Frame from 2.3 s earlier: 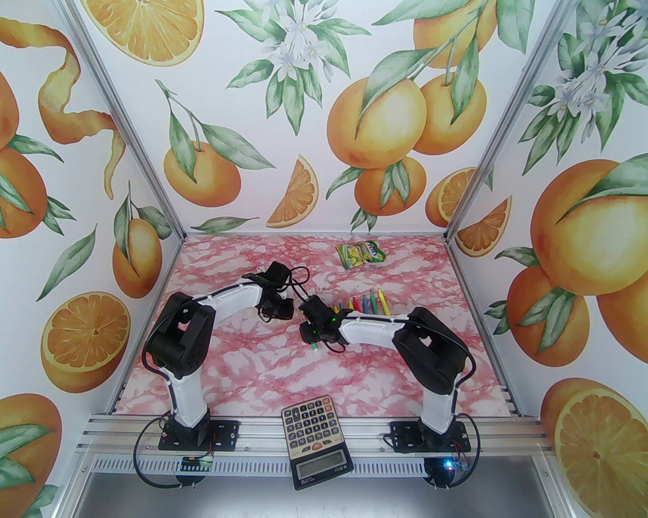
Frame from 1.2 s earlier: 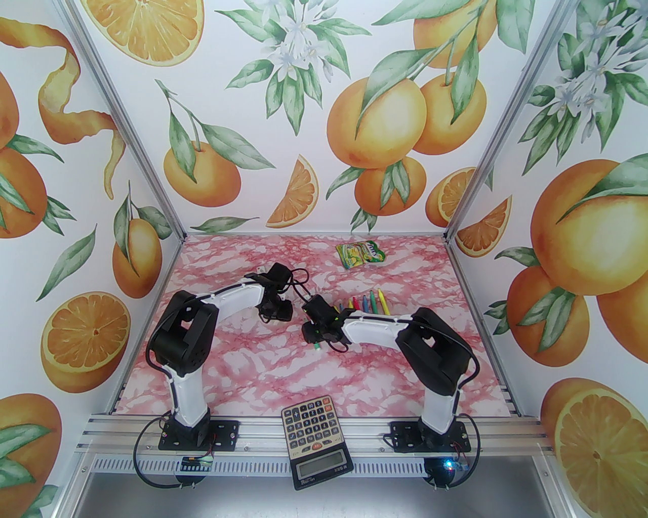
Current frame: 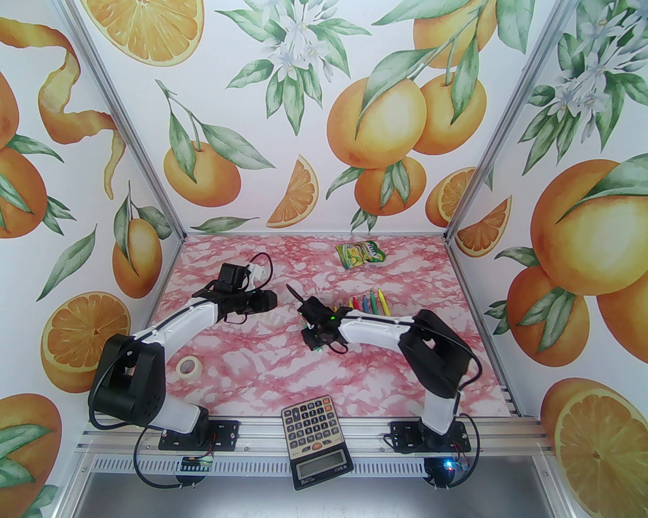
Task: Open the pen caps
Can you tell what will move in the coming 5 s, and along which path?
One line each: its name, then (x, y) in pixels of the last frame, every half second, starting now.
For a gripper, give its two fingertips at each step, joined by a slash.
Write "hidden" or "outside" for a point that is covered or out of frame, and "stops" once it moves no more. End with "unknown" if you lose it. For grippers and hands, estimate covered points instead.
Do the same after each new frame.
green marker pen: (313, 336) (304, 326) (300, 322) (300, 321) (300, 321) (300, 322) (300, 321) (302, 321) (305, 321) (307, 324) (314, 333)
clear pen cap: (303, 321) (296, 311) (293, 306) (293, 305) (294, 305) (294, 304) (293, 304) (293, 305) (295, 306) (293, 304) (285, 293)
left gripper: (275, 306)/(275, 297) (288, 302)/(288, 294) (294, 302)/(294, 294) (295, 303)/(295, 295) (296, 305)/(297, 296) (295, 305)/(296, 299) (293, 304)/(295, 300) (292, 305)/(295, 302) (293, 306)/(296, 303) (291, 304)/(294, 301) (282, 294)/(285, 291)
right gripper: (310, 341)/(316, 338) (304, 333)/(309, 330) (300, 329)/(305, 327) (299, 328)/(304, 326) (299, 328)/(304, 326) (298, 328)/(303, 326) (299, 327)/(304, 325) (302, 327)/(306, 325) (305, 328)/(309, 325) (307, 330)/(311, 327) (314, 338)/(318, 335)

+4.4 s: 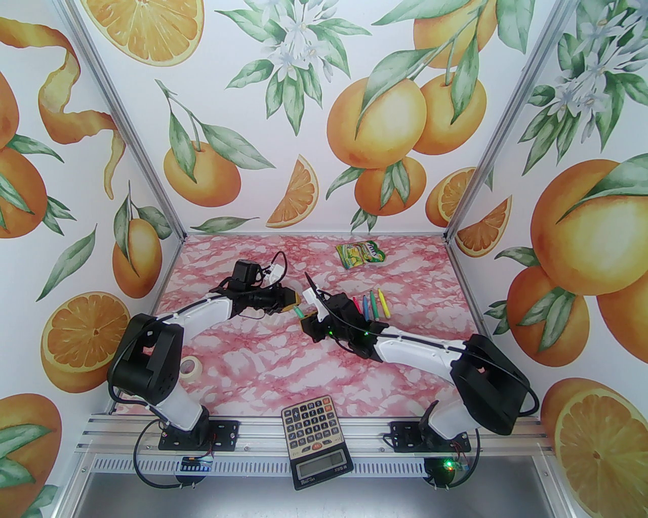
green marker pen: (306, 322) (313, 331) (318, 337) (317, 330) (316, 330) (315, 331) (314, 332) stops
clear pen cap: (295, 307) (286, 295) (279, 286) hidden hidden hidden hidden hidden hidden (295, 321) (295, 321)
left gripper: (293, 307)/(296, 303) (284, 296)/(287, 293) (279, 290)/(281, 287) (287, 305)/(289, 302) (290, 311)/(292, 309) (293, 316)/(295, 314) (295, 320)/(297, 318) (296, 321)/(299, 318) (296, 322)/(300, 318) (285, 301)/(286, 293) (241, 307)/(242, 295)
right gripper: (306, 329)/(310, 326) (313, 337)/(317, 334) (317, 342)/(322, 339) (315, 336)/(320, 334) (315, 332)/(319, 328) (316, 328)/(319, 321) (316, 325)/(318, 316) (319, 324)/(320, 315) (321, 324)/(323, 314) (337, 310)/(336, 298) (375, 305)/(375, 290)

